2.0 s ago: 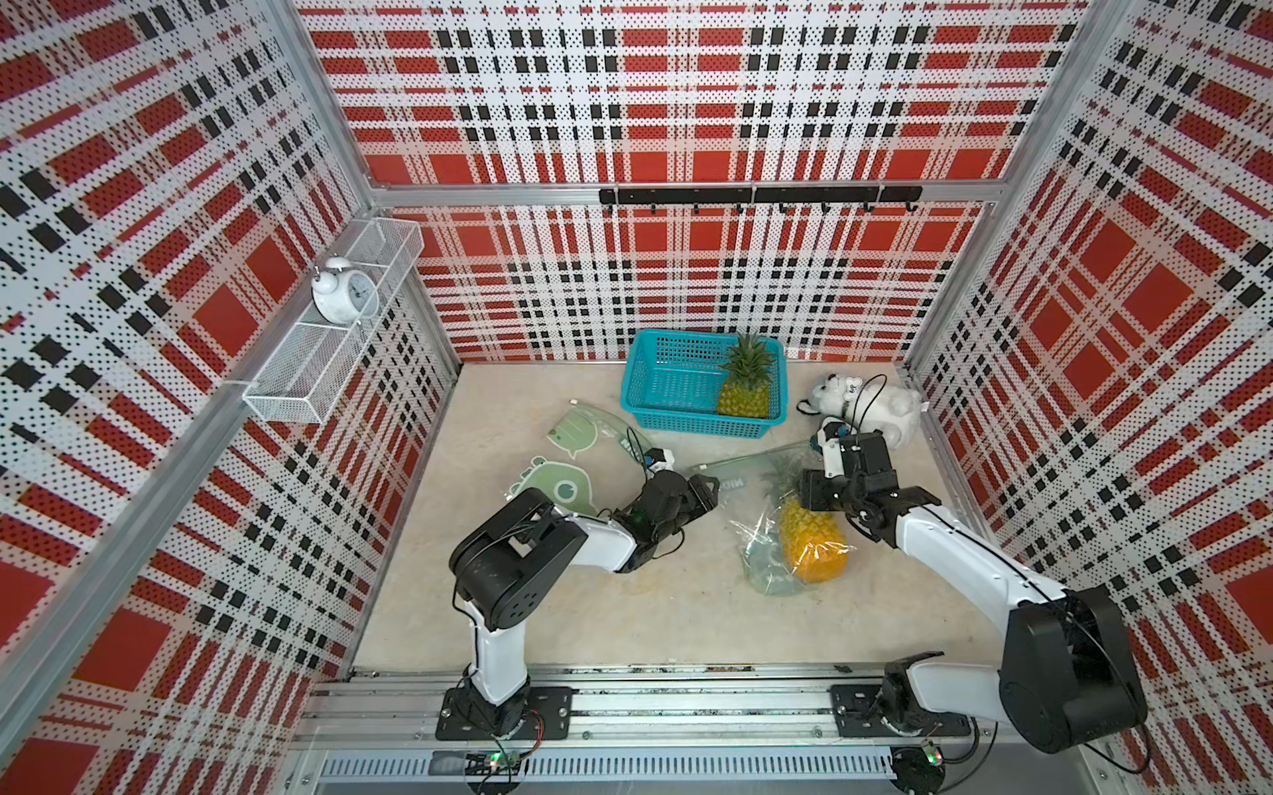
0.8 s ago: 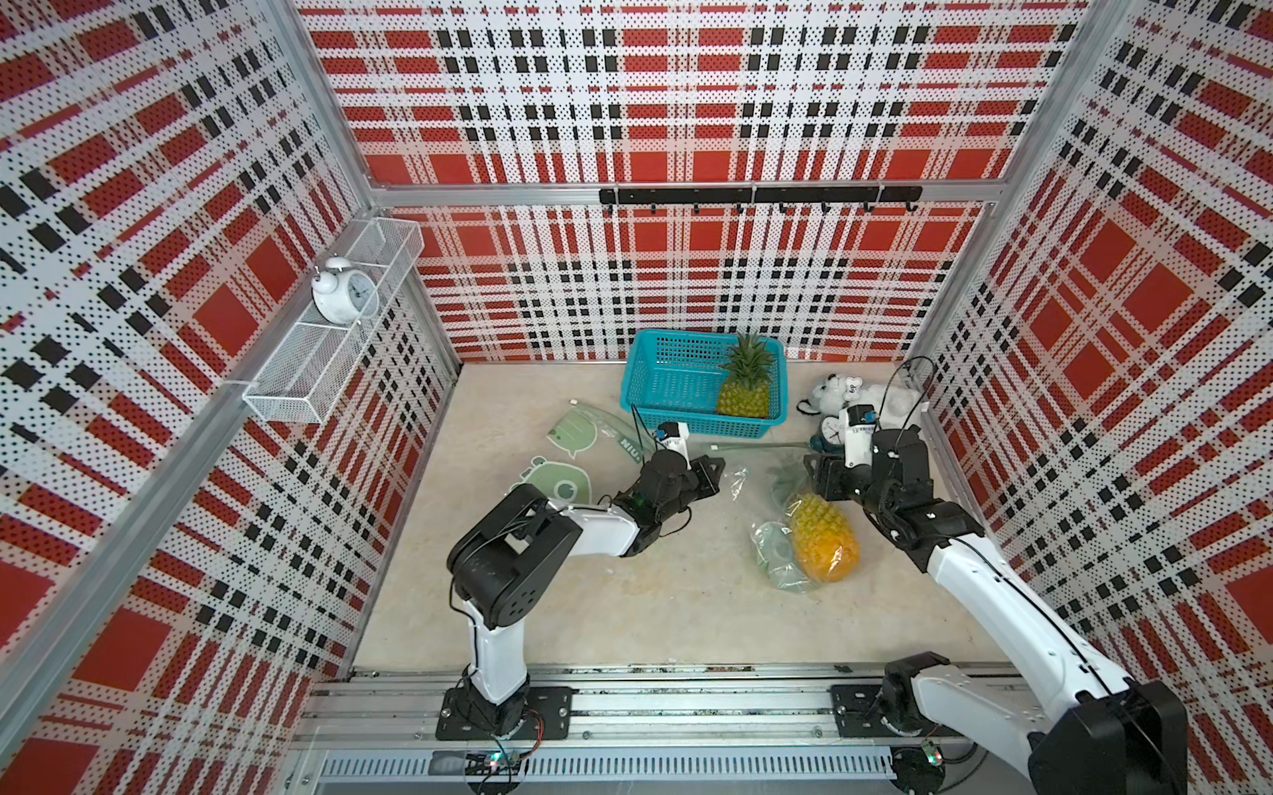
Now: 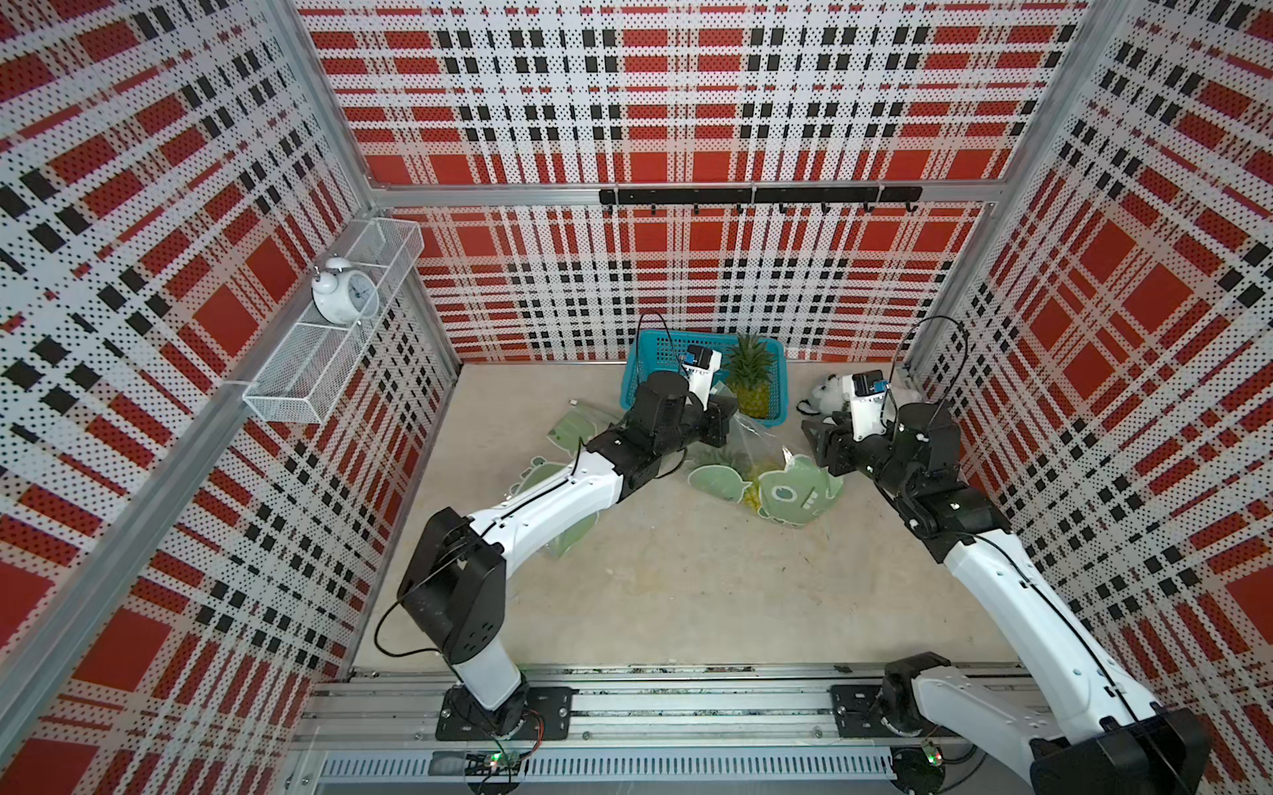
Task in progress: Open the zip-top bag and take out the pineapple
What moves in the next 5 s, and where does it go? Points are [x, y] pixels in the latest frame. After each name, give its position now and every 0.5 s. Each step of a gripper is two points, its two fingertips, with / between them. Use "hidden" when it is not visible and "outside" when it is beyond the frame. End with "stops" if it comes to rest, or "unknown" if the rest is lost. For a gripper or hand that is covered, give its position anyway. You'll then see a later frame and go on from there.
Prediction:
clear zip-top bag with green print: [766, 473] [770, 477] [756, 481] [746, 491] [736, 487] [730, 483] [726, 489] [720, 509] stops
yellow pineapple: [778, 481] [778, 481] [761, 482] [750, 493] [736, 507] [736, 505] [732, 513] [726, 523] stops
robot's left gripper: [739, 403]/[740, 404] [756, 407]/[757, 407] [767, 402]/[768, 403] [786, 428]/[787, 429] [759, 458]/[761, 460] [731, 484]/[732, 485] [720, 492]/[721, 494] [716, 495]/[718, 496] [708, 495]/[709, 496] [695, 486]/[707, 499] [696, 474]/[712, 494]
robot's right gripper: [804, 424]/[833, 416] [796, 445]/[820, 440] [763, 500]/[782, 492] [743, 508]/[760, 500] [750, 501]/[770, 481] [762, 464]/[783, 435] [753, 454]/[762, 415] [743, 457]/[743, 424] [732, 467]/[730, 445] [724, 463]/[724, 461] [725, 461]/[725, 459]

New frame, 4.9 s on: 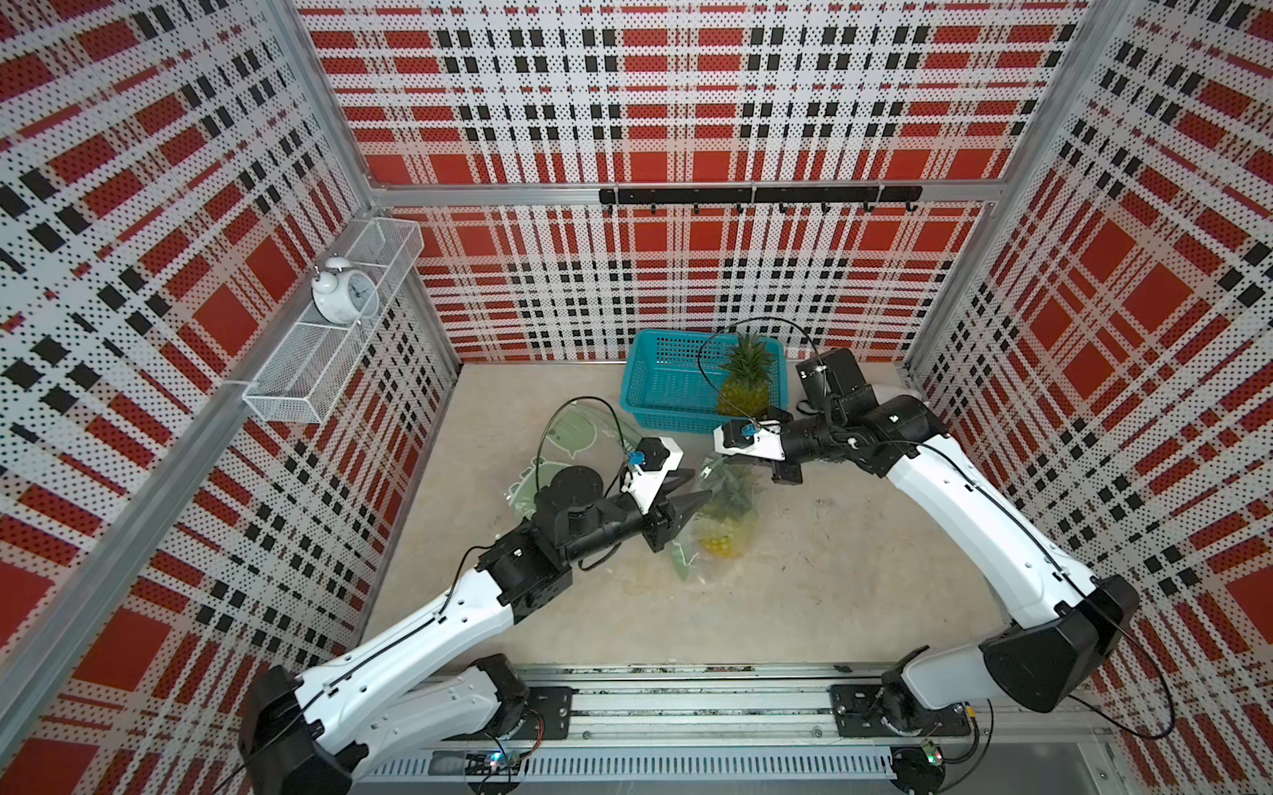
robot's left gripper: [694, 474]/[710, 495] [706, 483]/[707, 484] [706, 483]/[707, 484] [708, 487]/[709, 488] [709, 488]/[710, 489] [706, 487]/[707, 488] [692, 485]/[693, 486] [676, 480]/[678, 481] [670, 478]/[671, 479] stops
robot's right gripper: [725, 462]/[725, 460] [727, 459]/[726, 457] [716, 475]/[713, 453] [714, 488]/[708, 462] [713, 492]/[707, 469] [711, 483]/[710, 479] [711, 472]/[710, 467] [744, 455]/[745, 451] [776, 444]/[777, 440] [802, 438]/[804, 435] [807, 438]/[809, 435]

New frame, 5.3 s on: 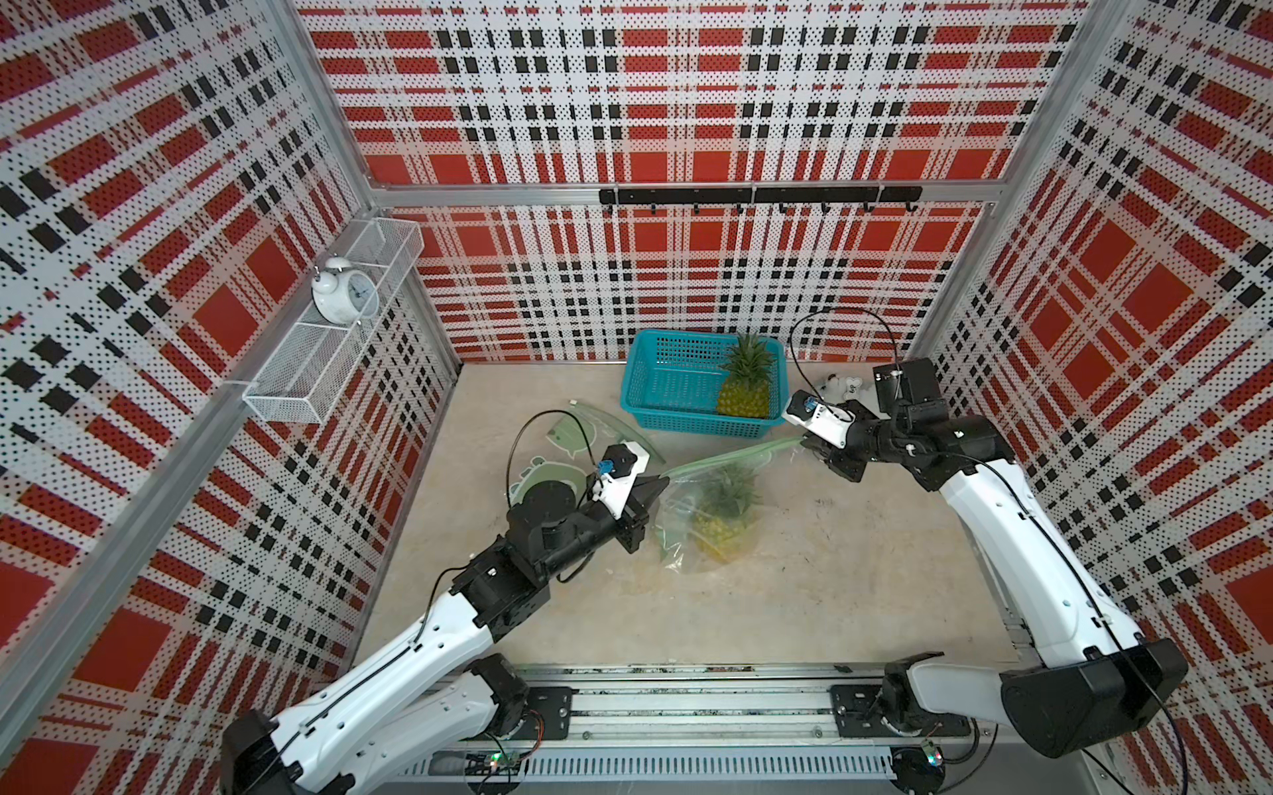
robot's left gripper: [665, 478]/[666, 479] [685, 483]/[686, 484] [692, 503]/[693, 504] [693, 529]/[694, 530] stops
robot's right gripper: [807, 442]/[808, 438] [792, 453]/[793, 449] [780, 477]/[781, 473] [776, 501]/[777, 497] [782, 497]/[783, 493] [777, 468]/[790, 442] [743, 468]/[762, 440] [724, 502]/[748, 471] [722, 481]/[729, 473] [726, 482]/[729, 479] [734, 474]/[737, 471]

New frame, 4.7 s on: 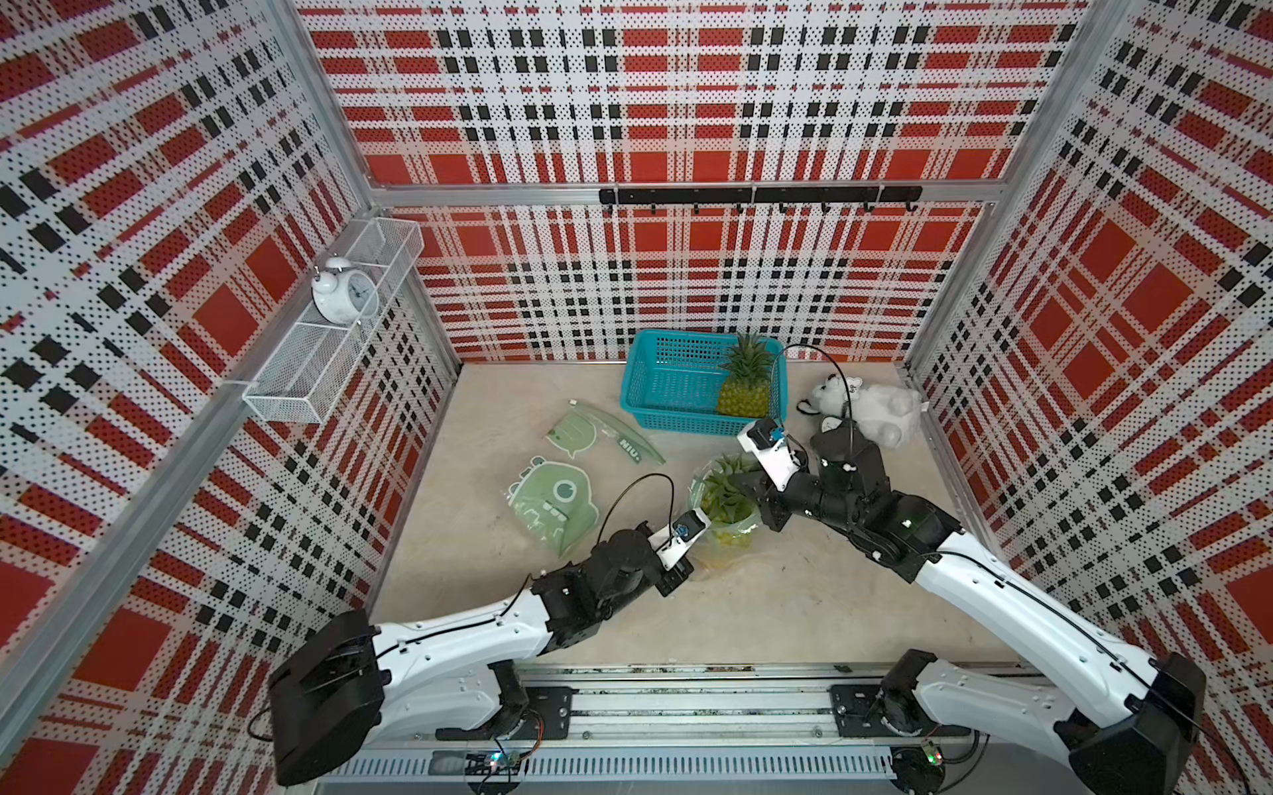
clear zip-top bag with green print: [724, 513] [721, 504] [723, 485] [724, 444] [723, 432] [721, 436] [720, 439] [731, 447] [733, 457] [733, 468] [763, 473]
yellow pineapple: [726, 507] [729, 495] [736, 475] [739, 436] [737, 424] [733, 428] [733, 431] [741, 429] [746, 417] [762, 399] [782, 365]
robot's left gripper: [695, 531]/[696, 533] [675, 505]/[700, 532] [613, 463]/[642, 468] [634, 480]/[666, 490] [644, 487]/[679, 522] [671, 498]/[695, 528] [693, 504]/[694, 505] [708, 506]/[709, 507] [701, 523]/[702, 524] [696, 524]/[697, 525] [695, 532]/[695, 533]
robot's right gripper: [729, 479]/[731, 476] [737, 466]/[740, 462] [753, 451]/[756, 448] [763, 392]/[766, 388] [758, 396]/[761, 392] [752, 396]/[755, 392] [752, 395]/[755, 391] [757, 385]/[760, 381] [768, 372]/[772, 368] [797, 350]/[801, 347] [838, 312]/[843, 308]

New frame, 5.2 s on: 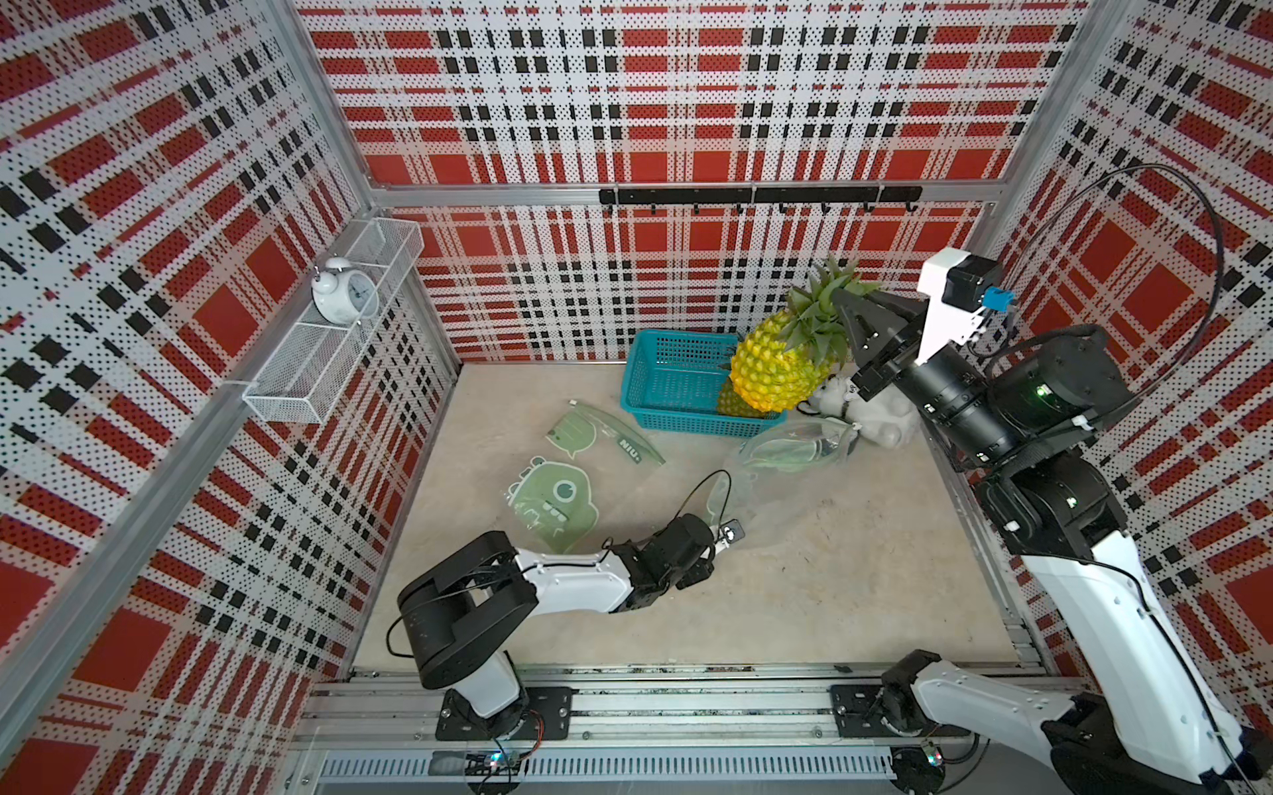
clear zip-top bag with green print: [782, 473] [826, 512] [860, 544] [868, 541] [870, 534] stops
yellow pineapple: [790, 348] [757, 347] [727, 353] [708, 349] [698, 354] [688, 359] [682, 370] stops
robot's left gripper: [700, 538]/[700, 540] [736, 540]/[736, 541] [748, 525]/[751, 530] [733, 496]/[752, 512] [653, 460]/[679, 468] [603, 462]/[630, 464] [602, 467]/[629, 469] [603, 470]/[630, 472] [602, 470]/[631, 472] [579, 462]/[614, 461] [496, 447]/[536, 432]
robot's right gripper: [837, 291]/[842, 287] [763, 289]/[768, 287] [737, 291]/[741, 288] [717, 287]/[721, 285] [699, 293]/[702, 291] [689, 306]/[692, 305] [680, 323]/[683, 321] [682, 334]/[686, 333] [677, 327]/[696, 320] [699, 301]/[731, 291] [782, 343]/[822, 337]

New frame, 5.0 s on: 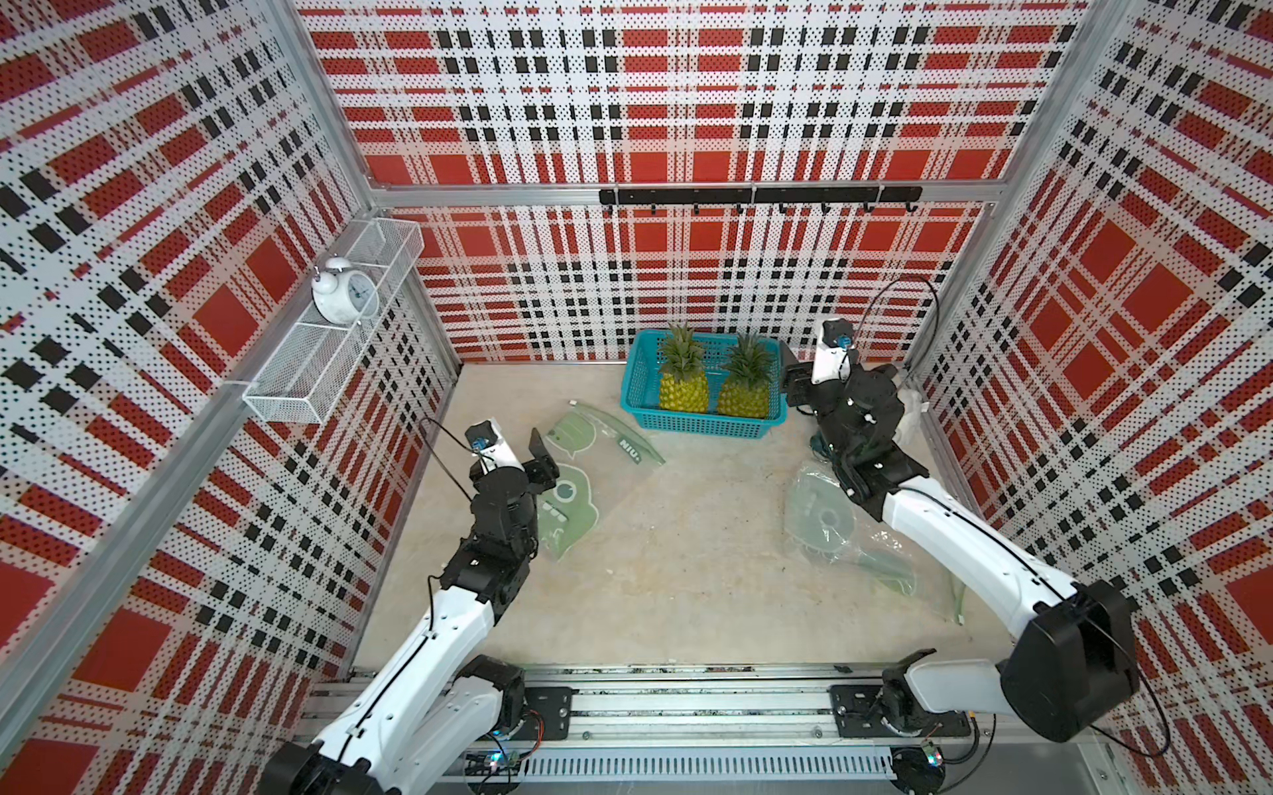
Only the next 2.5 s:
robot's left gripper: [496, 447]/[536, 432] [467, 481]/[506, 464] [473, 487]/[519, 473] [485, 486]/[538, 476] [494, 475]/[544, 468] [487, 464]/[538, 454]
robot's right gripper: [782, 343]/[822, 337] [854, 413]/[896, 416] [866, 463]/[906, 469] [857, 477]/[897, 482] [845, 472]/[890, 476] [840, 460]/[888, 464]

